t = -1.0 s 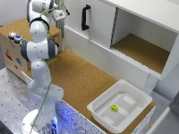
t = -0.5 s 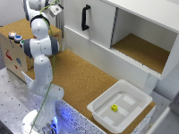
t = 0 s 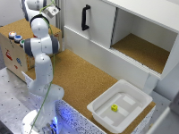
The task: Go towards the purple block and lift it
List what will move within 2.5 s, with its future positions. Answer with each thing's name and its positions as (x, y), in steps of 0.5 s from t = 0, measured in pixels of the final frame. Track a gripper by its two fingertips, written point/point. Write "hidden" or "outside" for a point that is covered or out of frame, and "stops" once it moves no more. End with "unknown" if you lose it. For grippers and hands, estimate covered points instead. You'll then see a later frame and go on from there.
gripper: (42, 22)/(36, 27) (42, 25)/(37, 29) (42, 26)/(37, 30) (40, 27)/(38, 28) (43, 24)/(40, 25) (48, 25)/(45, 25)

